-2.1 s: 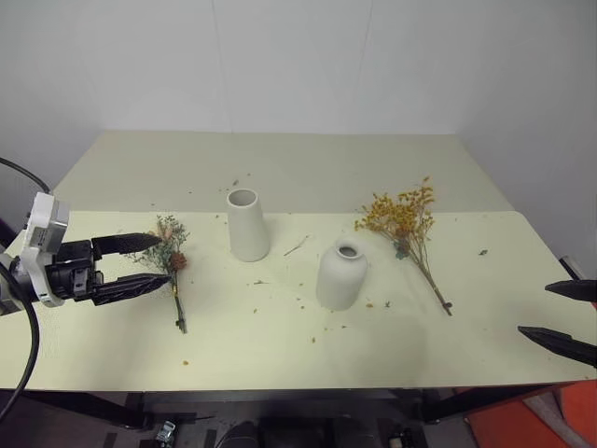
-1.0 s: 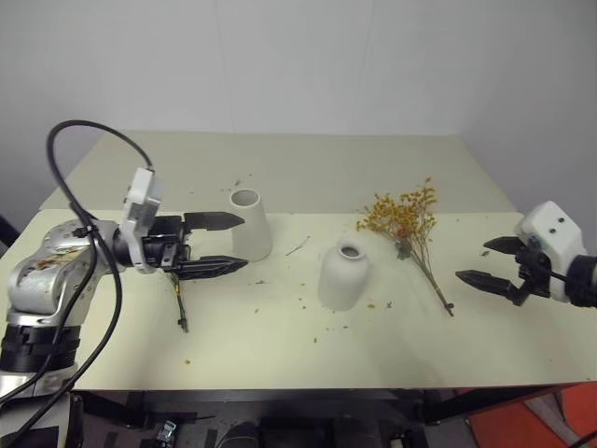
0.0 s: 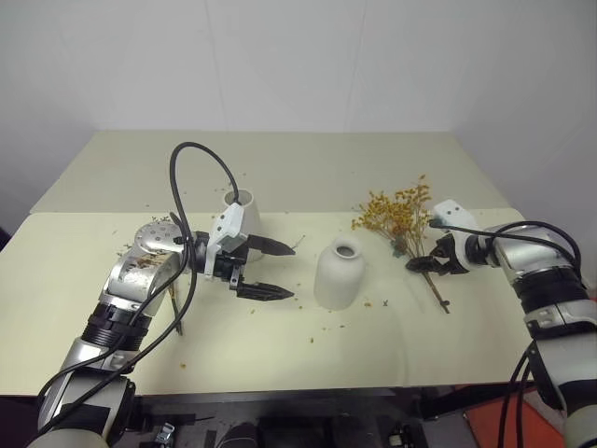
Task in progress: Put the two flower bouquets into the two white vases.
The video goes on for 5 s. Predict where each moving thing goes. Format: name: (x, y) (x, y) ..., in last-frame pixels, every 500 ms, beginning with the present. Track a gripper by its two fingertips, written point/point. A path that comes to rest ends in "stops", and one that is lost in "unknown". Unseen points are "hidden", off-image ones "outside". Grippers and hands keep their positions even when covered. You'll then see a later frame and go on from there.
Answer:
yellow flower bouquet: (402, 230) (441, 176) (490, 108) (518, 57) (467, 73) (436, 93) (410, 110) (382, 136) (369, 187) stops
left gripper: (296, 253)/(295, 295) (289, 253)/(288, 293) (280, 250)/(280, 290) (271, 248)/(273, 287) (267, 246)/(270, 284) (267, 244)/(271, 283) (267, 244)/(271, 283) (264, 238)/(268, 276) (262, 237)/(267, 275) (254, 232)/(264, 268) (230, 234)/(239, 263)
right gripper: (429, 253)/(406, 267) (434, 214)/(426, 218) (458, 159)/(449, 161) (464, 118)/(456, 118) (405, 136)/(398, 135) (379, 160)/(372, 159) (361, 187)/(354, 186) (363, 189)/(338, 197) (383, 203)/(341, 222) (411, 233)/(376, 265) (417, 273)/(395, 318)

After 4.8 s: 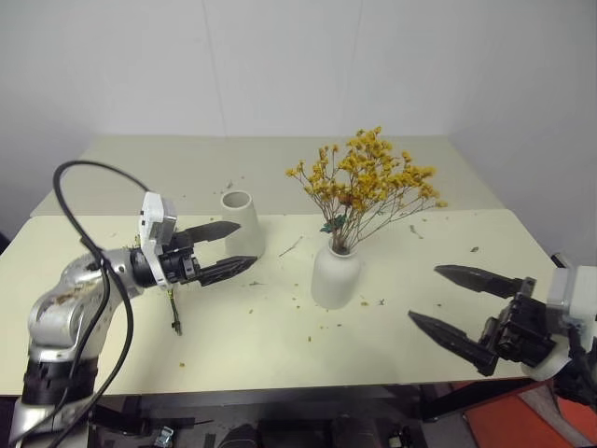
yellow flower bouquet: (363, 189) (372, 190) (377, 191) stops
green bouquet with pine cone: (164, 264) (170, 262) (174, 261) (174, 260) (170, 256) (149, 235) (119, 51) (204, 51) (211, 51) (216, 67) (220, 82)
left gripper: (241, 225)/(257, 258) (215, 248)/(212, 272) (193, 259)/(187, 274) (193, 268)/(189, 276) (192, 269)/(189, 278) (165, 249)/(167, 256) (148, 77)/(153, 80) (221, 86)/(226, 88) (227, 84)/(232, 85) (229, 98)/(234, 100) (232, 112)/(236, 114)
right gripper: (434, 269)/(408, 312) (391, 279)/(376, 327) (374, 287)/(362, 336) (375, 290)/(361, 338) (377, 289)/(362, 336) (378, 288)/(363, 336) (376, 274)/(357, 322) (368, 273)/(342, 319) (372, 277)/(343, 321) (369, 279)/(340, 322) (370, 284)/(340, 327)

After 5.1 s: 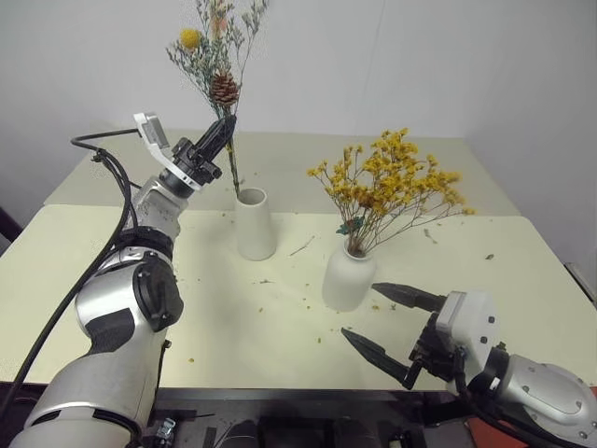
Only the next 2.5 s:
green bouquet with pine cone: (221, 85) (229, 101) (238, 116) (256, 129) (256, 134) (254, 162)
left gripper: (232, 115)/(236, 117) (240, 132)/(244, 134) (245, 147)/(251, 150) (245, 158)/(258, 165) (232, 163)/(250, 176) (231, 176)/(248, 193)

